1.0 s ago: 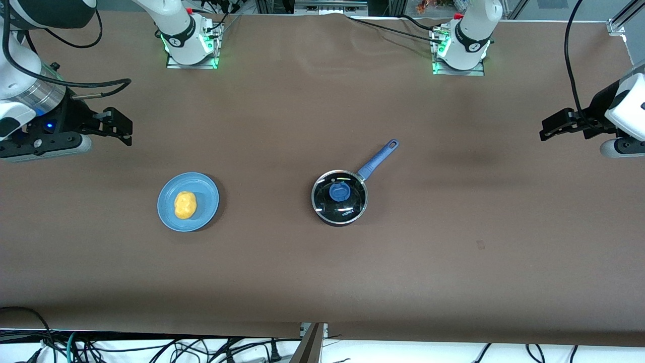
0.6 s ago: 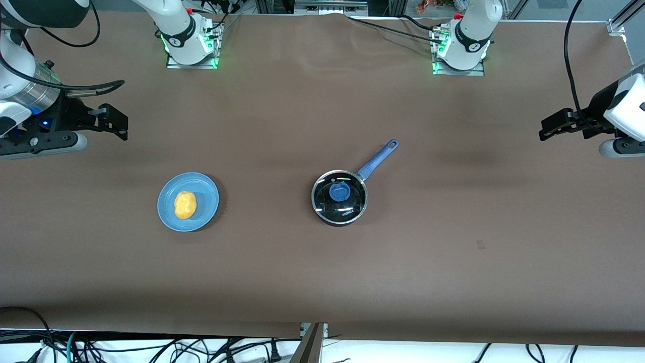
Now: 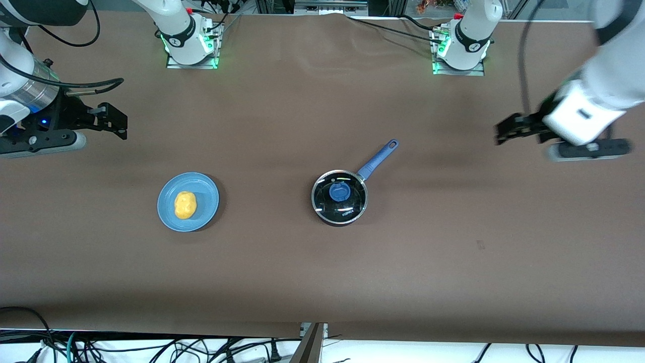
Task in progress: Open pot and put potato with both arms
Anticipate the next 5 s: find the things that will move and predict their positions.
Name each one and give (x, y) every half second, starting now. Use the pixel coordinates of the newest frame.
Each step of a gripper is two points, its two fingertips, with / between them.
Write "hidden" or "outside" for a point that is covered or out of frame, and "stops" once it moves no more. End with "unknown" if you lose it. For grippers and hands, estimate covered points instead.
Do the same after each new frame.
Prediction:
glass lid with blue knob: (339, 197) (339, 197) (339, 197) (339, 197) (339, 197) (339, 197) (340, 197) (342, 199) (397, 224) (481, 229) (516, 216)
yellow potato: (185, 205) (185, 205) (185, 205) (185, 205) (185, 205) (185, 205) (185, 205) (185, 205) (189, 206) (206, 201) (293, 186)
robot's left gripper: (500, 141)/(539, 139) (408, 166)/(443, 165) (353, 177)/(384, 174) (329, 185)/(358, 182) (325, 187)/(353, 184) (323, 188)/(352, 186) (328, 189)/(346, 187) (330, 191)/(347, 190) (385, 215)/(404, 214) (473, 222)/(491, 226) (511, 208)/(527, 211)
robot's right gripper: (80, 141)/(123, 136) (80, 141)/(123, 136) (80, 141)/(123, 136) (77, 142)/(120, 137) (89, 152)/(130, 147) (120, 175)/(155, 170) (153, 198)/(183, 193) (170, 203)/(197, 199) (176, 203)/(199, 200) (193, 195)/(212, 195) (297, 177)/(314, 183)

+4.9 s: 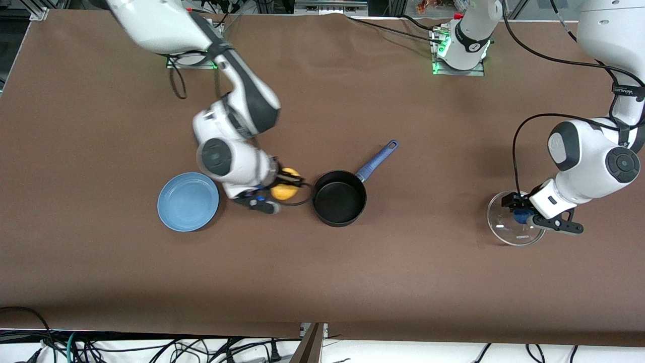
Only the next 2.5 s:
yellow potato: (286, 185) (325, 193) (328, 196) stops
robot's left gripper: (508, 211)/(525, 214) (506, 200)/(522, 202) (510, 198)/(536, 202) (540, 175)/(571, 180) (576, 137)/(616, 140) (563, 134)/(603, 134)
robot's right gripper: (279, 177)/(298, 182) (323, 185)/(340, 193) (300, 183)/(326, 194) (172, 181)/(203, 187) (111, 125)/(148, 132) (81, 116)/(122, 117)

